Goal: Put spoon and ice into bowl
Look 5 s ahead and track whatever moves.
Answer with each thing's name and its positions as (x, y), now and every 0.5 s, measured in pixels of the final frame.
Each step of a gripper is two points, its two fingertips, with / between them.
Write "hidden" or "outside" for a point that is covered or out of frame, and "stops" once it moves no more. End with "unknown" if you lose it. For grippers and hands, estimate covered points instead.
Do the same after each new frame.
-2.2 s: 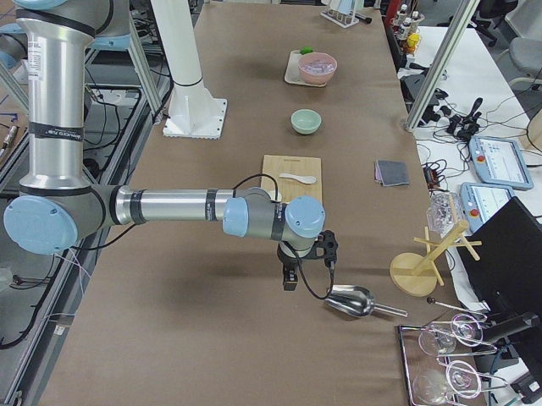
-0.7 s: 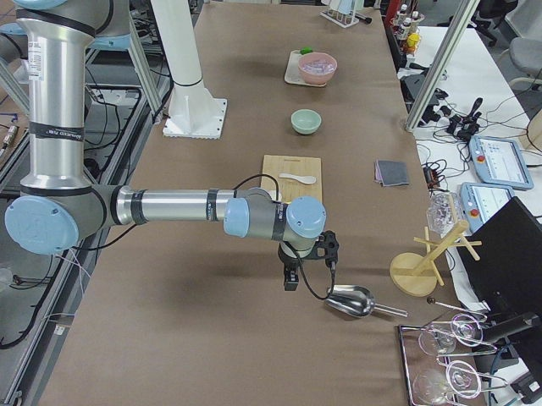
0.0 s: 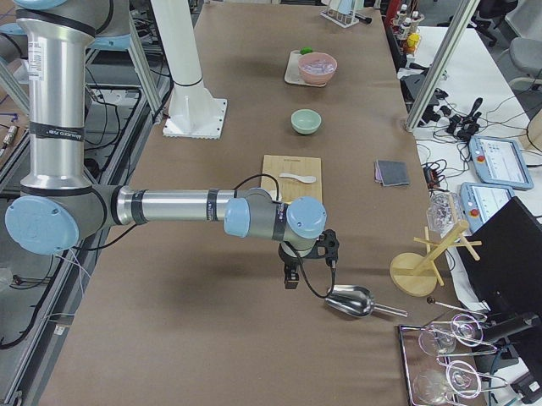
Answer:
robot's left gripper: outside/(300, 2) outside/(300, 2) outside/(301, 2) outside/(301, 1) outside/(303, 1) outside/(313, 0) (316, 5)/(316, 10) (313, 23)/(315, 28) (311, 39)/(313, 44) (309, 53)/(309, 59) (309, 60)/(309, 66)
robot's right gripper: (287, 252)/(288, 281) (288, 251)/(289, 281) (288, 251)/(289, 280) (288, 250)/(289, 280) (288, 250)/(289, 280) (288, 250)/(290, 280) (292, 247)/(293, 277) (292, 246)/(295, 276) (293, 243)/(296, 273) (295, 239)/(298, 268) (294, 239)/(297, 268)

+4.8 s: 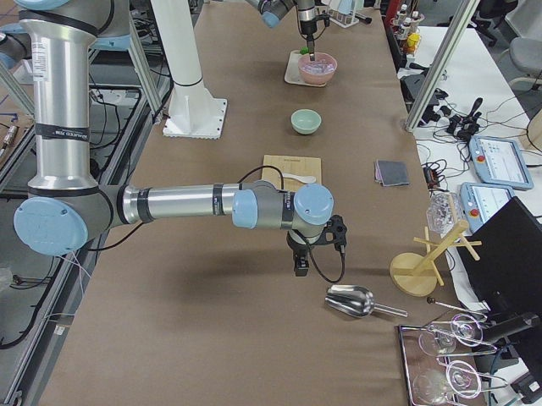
robot's left gripper: (309, 58)/(309, 64) (309, 60)/(311, 66) (312, 58)/(319, 62) (312, 57)/(322, 62) (308, 60)/(320, 65) (302, 66)/(314, 71) (303, 66)/(315, 70) (307, 63)/(319, 67) (307, 66)/(319, 70) stops

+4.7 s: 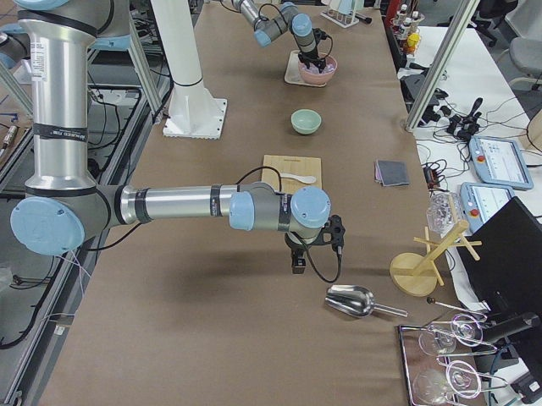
clear ice cube: (317, 69) (316, 69) (315, 68) (320, 59) (324, 53) (320, 71) (316, 88) (313, 103) (311, 114) stops
robot's left gripper: (306, 69)/(318, 73) (308, 70)/(315, 73) (309, 69)/(313, 70) (313, 53)/(317, 54) (322, 52)/(327, 54) (321, 68)/(326, 69) (317, 90)/(321, 91) (309, 104)/(313, 106) (308, 114)/(311, 116) stops
robot's right gripper: (294, 236)/(295, 265) (293, 237)/(294, 266) (293, 237)/(294, 266) (298, 229)/(300, 258) (308, 205)/(308, 233) (306, 189)/(305, 213) (298, 174)/(296, 195) (292, 167)/(290, 187) (292, 161)/(289, 178) (293, 163)/(290, 180) (296, 167)/(293, 182)

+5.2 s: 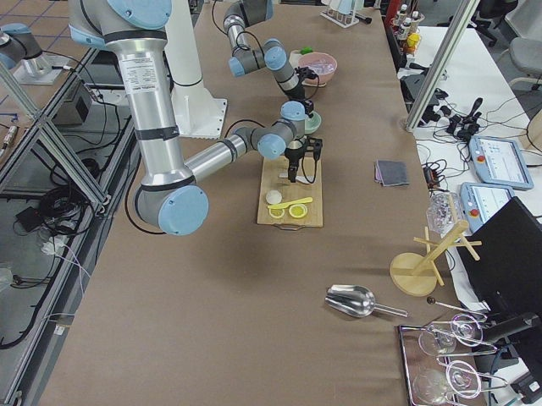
white spoon: (299, 178) (299, 178) (299, 178) (299, 170) (300, 152) (301, 133) (302, 122) (302, 120) (302, 118) (302, 118) hidden
robot's left gripper: (306, 116)/(310, 118) (306, 116)/(309, 118) (303, 113)/(313, 118) (301, 108)/(312, 114) (301, 65)/(305, 75) (309, 42)/(308, 55) (316, 30)/(314, 43) (319, 24)/(318, 38) (320, 24)/(319, 37) (322, 18)/(323, 30) (327, 17)/(329, 28)
robot's right gripper: (295, 170)/(293, 184) (295, 173)/(293, 183) (294, 177)/(294, 181) (295, 169)/(295, 172) (299, 146)/(298, 149) (299, 127)/(299, 130) (299, 115)/(299, 118) (299, 111)/(298, 114) (297, 107)/(297, 118) (310, 115)/(314, 129) (317, 148)/(321, 161)

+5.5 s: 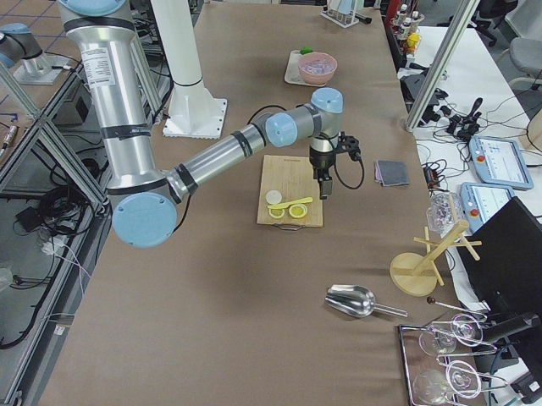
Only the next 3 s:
robot's left gripper: (322, 2)/(322, 13) outside/(314, 1) outside outside stops
robot's right gripper: (316, 179)/(322, 198) (300, 211)/(303, 236) (296, 241)/(296, 268) (293, 252)/(294, 282) stops

